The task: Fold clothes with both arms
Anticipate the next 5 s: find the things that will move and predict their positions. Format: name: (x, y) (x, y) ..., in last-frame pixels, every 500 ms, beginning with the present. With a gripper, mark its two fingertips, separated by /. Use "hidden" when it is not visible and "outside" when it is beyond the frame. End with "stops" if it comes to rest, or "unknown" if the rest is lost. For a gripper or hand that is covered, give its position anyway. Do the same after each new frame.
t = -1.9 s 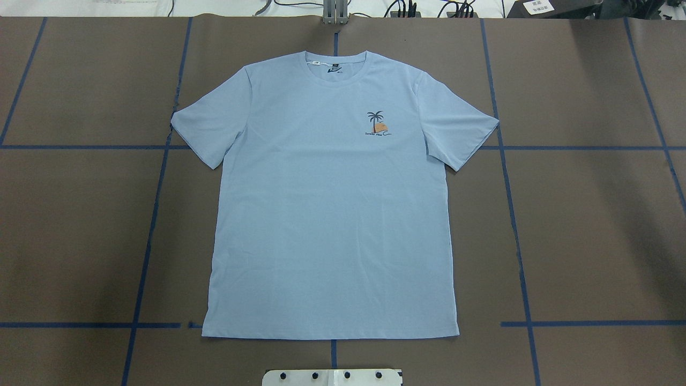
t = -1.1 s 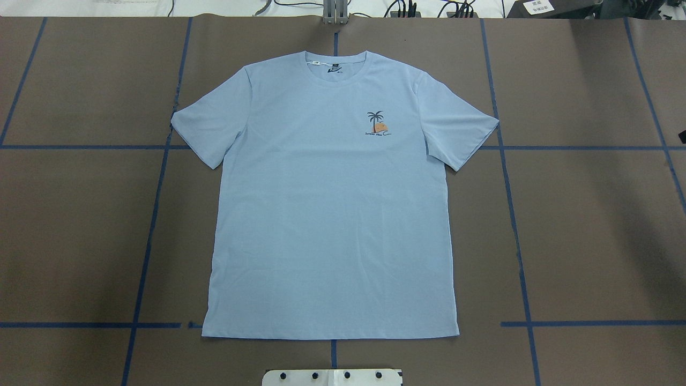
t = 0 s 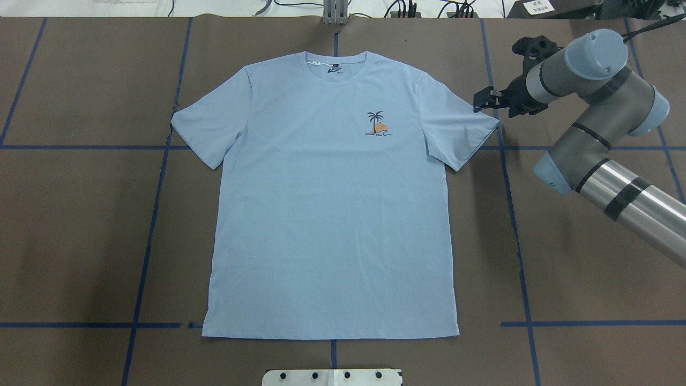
robot's left gripper: outside outside outside outside outside outside (45, 119)/(79, 116) (127, 114)/(159, 108) (156, 119)/(180, 114) (170, 129)/(186, 126) (185, 121)/(185, 121)
robot's right gripper: (476, 110)/(508, 114) (481, 115)/(502, 118) (490, 121)/(492, 121) (445, 121)/(445, 121) (394, 106)/(395, 106) (361, 102)/(378, 108) (351, 109)/(387, 123) (374, 127)/(410, 141) (382, 130)/(418, 144) (387, 132)/(422, 146) (388, 132)/(424, 145)

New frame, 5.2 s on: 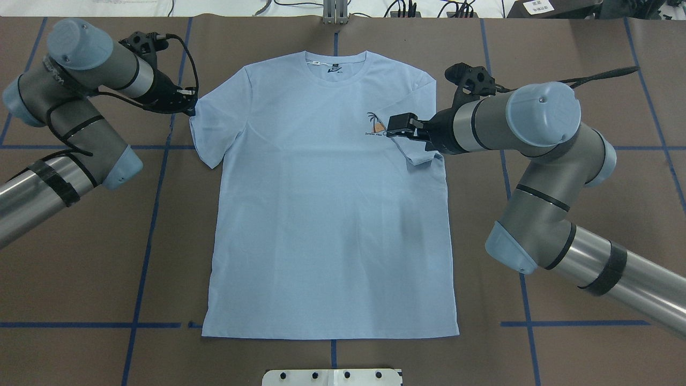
robot's left gripper: (197, 112)/(197, 112) (249, 111)/(249, 111) (269, 109)/(269, 109) (273, 118)/(289, 112) (240, 137)/(273, 121) (228, 157)/(261, 140) stops
robot's right gripper: (390, 133)/(425, 146) (391, 134)/(426, 147) (392, 134)/(427, 147) (393, 132)/(428, 145) (389, 172)/(427, 185) (401, 267)/(439, 287) (424, 305)/(459, 329) (431, 323)/(465, 345) (435, 325)/(465, 345) (437, 326)/(464, 344) (443, 329)/(458, 338)

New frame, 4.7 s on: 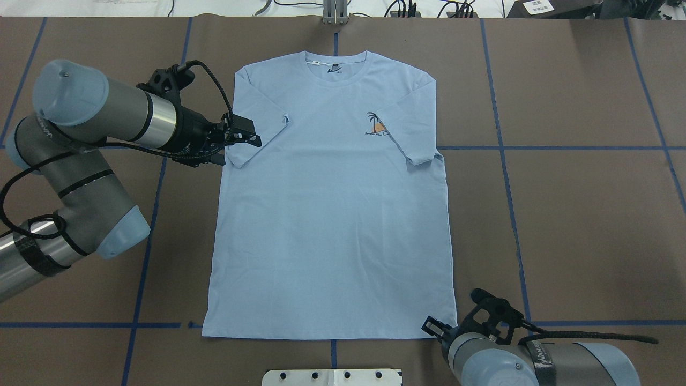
light blue T-shirt: (333, 200) (333, 200) (333, 200) (333, 200) (333, 200) (333, 200) (333, 200) (333, 200) (334, 212) (334, 211) (332, 182)
robot's left gripper: (227, 160)/(260, 143) (227, 160)/(260, 143) (235, 171)/(268, 153) (240, 251)/(276, 231) (206, 321)/(246, 302) (195, 335)/(227, 319) (203, 337)/(222, 327) (215, 335)/(215, 335) (221, 352)/(222, 352) (217, 330)/(217, 330) (221, 216)/(222, 216)
robot's right gripper: (437, 326)/(463, 343) (446, 330)/(455, 336) (450, 330)/(451, 330) (448, 329)/(448, 329) (446, 330)/(447, 330) (446, 328)/(446, 328) (445, 327)/(446, 327) (445, 325)/(445, 326) (461, 329)/(461, 330) (462, 303)/(462, 303) (441, 198)/(442, 198)

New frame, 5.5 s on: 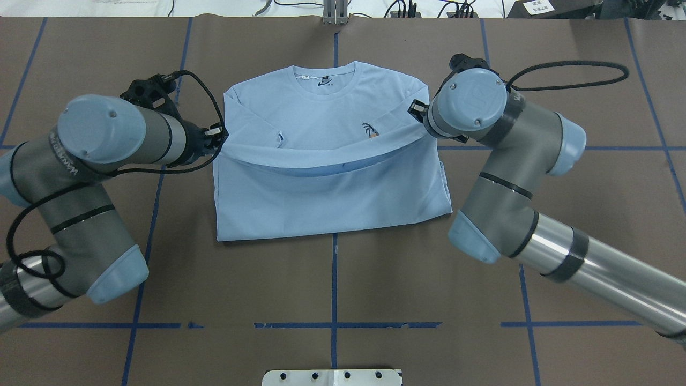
light blue T-shirt: (330, 152) (327, 143) (327, 139) (328, 136) (329, 134) (331, 134) (331, 134) (331, 134) (331, 134) (331, 134) (336, 142)
robot's left gripper: (216, 148)/(216, 147) (210, 113)/(210, 113) (208, 104)/(208, 104) (215, 100)/(215, 100) (216, 99)/(217, 99) (211, 103)/(222, 98) stops
robot's right gripper: (432, 126)/(432, 126) (426, 94)/(427, 95) (424, 86)/(424, 86) (425, 83)/(425, 83) (430, 79)/(431, 80) (425, 78)/(432, 80) (420, 81)/(435, 87) (432, 140)/(452, 152) (431, 164)/(453, 178) (435, 173)/(451, 183) (443, 182)/(444, 182)

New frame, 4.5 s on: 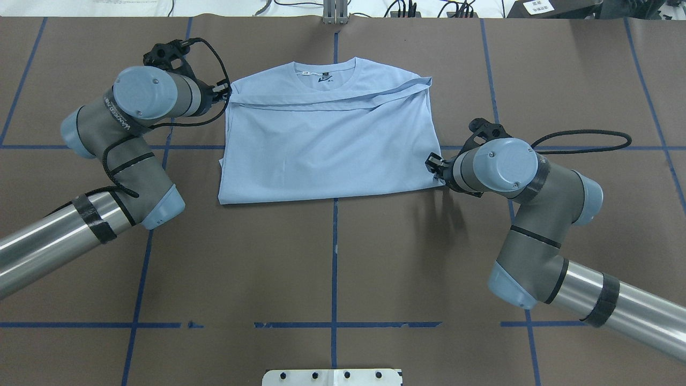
light blue T-shirt: (331, 134) (337, 143) (360, 178) (397, 251) (398, 260) (399, 267) (399, 269) (399, 269) (398, 269) (384, 259) (356, 236)
robot's left gripper: (210, 104)/(224, 98) (212, 102)/(227, 96) (227, 114)/(242, 106) (240, 139)/(260, 127) (238, 160)/(260, 147) (245, 224)/(266, 210) (259, 252)/(278, 242) (258, 258)/(275, 249) (262, 259)/(270, 255) (252, 231)/(252, 231) (240, 151)/(240, 150)
robot's right gripper: (435, 174)/(450, 183) (444, 183)/(444, 184) (458, 257)/(459, 257) (475, 367)/(477, 368) outside (463, 310)/(503, 328) (447, 265)/(485, 284) (445, 263)/(483, 283) (446, 263)/(484, 282) (446, 260)/(484, 280) (432, 249)/(469, 269)

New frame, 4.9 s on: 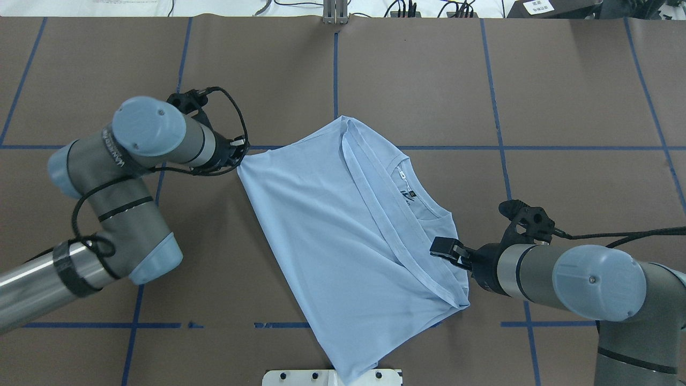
light blue T-shirt: (359, 240) (337, 211) (316, 183) stops
robot's left gripper: (237, 161)/(238, 161) (246, 94)/(246, 93) (243, 80)/(250, 76) (229, 97)/(241, 90) (232, 105)/(244, 98) (234, 110)/(246, 103) (235, 116)/(247, 109) stops
robot's right gripper: (434, 251)/(472, 271) (419, 240)/(455, 262) (392, 229)/(428, 250) (353, 232)/(390, 238) (350, 240)/(370, 234) (351, 242)/(366, 235) (344, 252)/(359, 244) (349, 253)/(362, 246) (361, 255)/(361, 255) (367, 250)/(367, 250) (392, 249)/(392, 249)

